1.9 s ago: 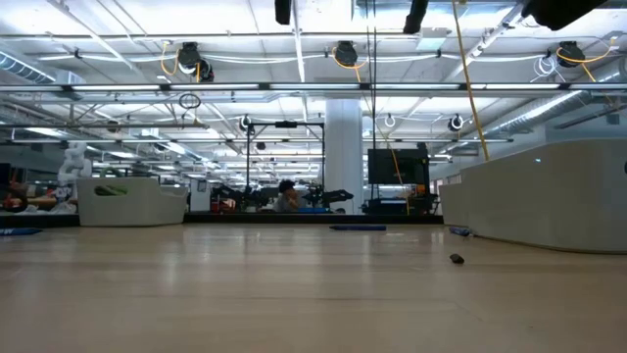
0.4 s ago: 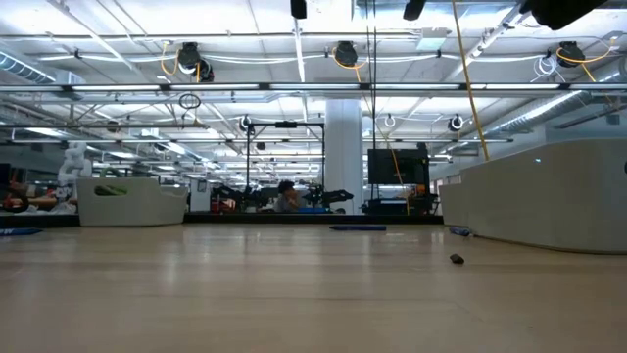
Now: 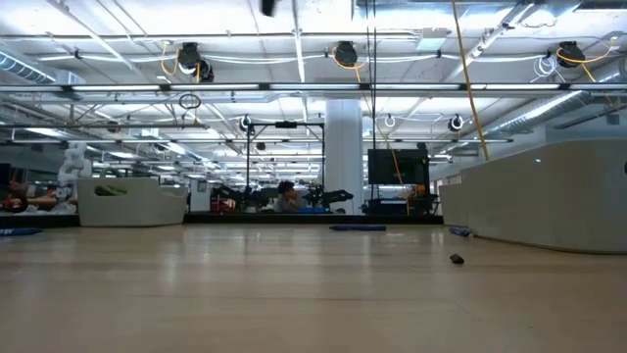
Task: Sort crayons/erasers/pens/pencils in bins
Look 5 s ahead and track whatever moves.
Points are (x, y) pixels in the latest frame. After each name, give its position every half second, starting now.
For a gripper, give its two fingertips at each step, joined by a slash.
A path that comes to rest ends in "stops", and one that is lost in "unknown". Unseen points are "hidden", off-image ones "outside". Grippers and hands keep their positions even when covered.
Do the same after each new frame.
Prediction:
grey plastic bin: (555, 196) (555, 196) (555, 196) (573, 196) (590, 196) stops
blue crayon: (459, 231) (459, 231) (459, 231) (459, 231) (459, 231) (459, 231) (462, 231) (455, 216) (441, 192) hidden hidden
robot's left gripper: outside (267, 2)/outside (300, 60)/(310, 42) (291, 66)/(301, 50) (270, 89)/(283, 78) (272, 92)/(283, 82) (265, 97)/(276, 88) (243, 49)/(251, 36) (212, 54)/(219, 33) (215, 8)/outside outside
robot's right gripper: outside (487, 96)/(487, 97) (555, 189)/(561, 192) (407, 146)/(417, 151) (491, 170)/(498, 170) (437, 196)/(456, 198) (445, 232)/(463, 231) (456, 231)/(458, 231) (447, 143)/(449, 143) outside (613, 168)/outside

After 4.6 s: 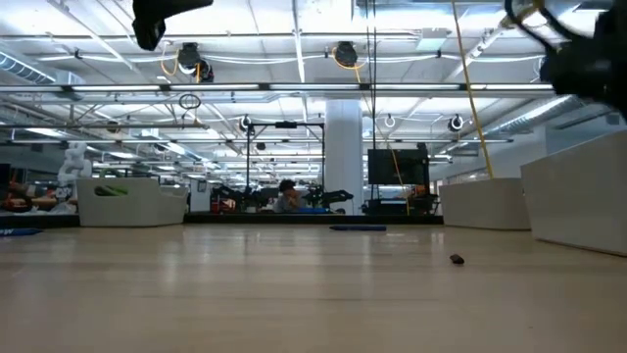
blue crayon: (358, 227) (358, 227) (358, 227) (357, 228) (359, 228) (390, 200) (471, 94) hidden hidden hidden hidden
robot's left gripper: (214, 1)/outside outside outside (219, 25)/outside (220, 37)/(222, 13) (217, 45)/(220, 23) (214, 53)/(219, 29) (212, 57)/(217, 30) (115, 134)/(133, 117) (31, 180)/(48, 179) (2, 216)/(2, 222)
robot's right gripper: outside (554, 131)/(571, 136) (336, 148)/(338, 150) (352, 213)/(354, 212) (357, 243)/(356, 242) (358, 204)/(357, 203) (535, 88)/(528, 90) outside outside/(584, 112) (445, 42)/(423, 45) (436, 33)/(415, 38)

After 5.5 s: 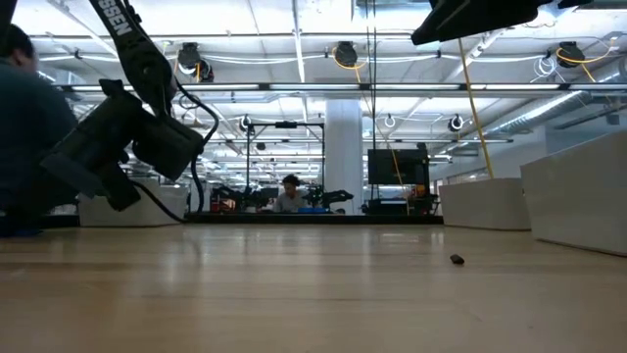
blue crayon: (15, 232) (77, 232) (215, 231) (219, 233) (224, 235) (229, 237) (234, 239) (238, 240) (250, 208) (266, 161) hidden
robot's left gripper: (5, 240)/(4, 242) (92, 233)/(93, 233) (251, 209)/(254, 208) (262, 200)/(272, 195) (236, 222)/(248, 223) (240, 223)/(245, 225) (243, 220)/(247, 223) (234, 263)/(239, 267) (246, 249)/(248, 251) (299, 90)/(301, 87) outside
robot's right gripper: (436, 37)/(416, 41) (431, 40)/(412, 42) (426, 43)/(410, 48) (428, 44)/(410, 47) (433, 48)/(417, 55) (437, 53)/(421, 60) (438, 55)/(422, 62) (444, 49)/(426, 58) (466, 24)/(441, 38) outside outside

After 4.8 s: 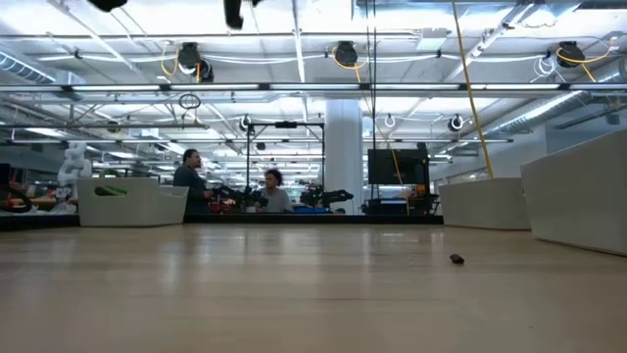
robot's left gripper: outside outside outside outside outside outside outside (198, 53)/(199, 41) (186, 71)/(180, 58) (174, 78)/(167, 65) (182, 90)/(179, 82)
robot's right gripper: outside outside outside outside outside outside (419, 20)/(419, 21) (572, 150)/(574, 151) (565, 126)/(577, 138) outside outside

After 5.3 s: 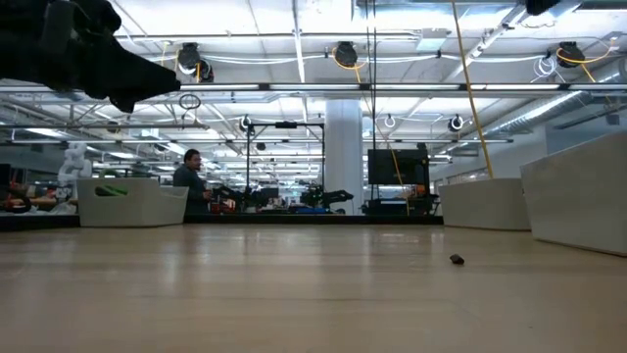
robot's left gripper: (182, 83)/(177, 74) (159, 104)/(152, 95) (118, 99)/(98, 90) (138, 78)/(122, 70) (141, 92)/(124, 85) stops
robot's right gripper: outside outside outside/(533, 13) (538, 5)/(514, 22) (538, 6)/(514, 23) (538, 6)/(514, 23) (543, 4)/(518, 21) (516, 80)/(499, 88) stops

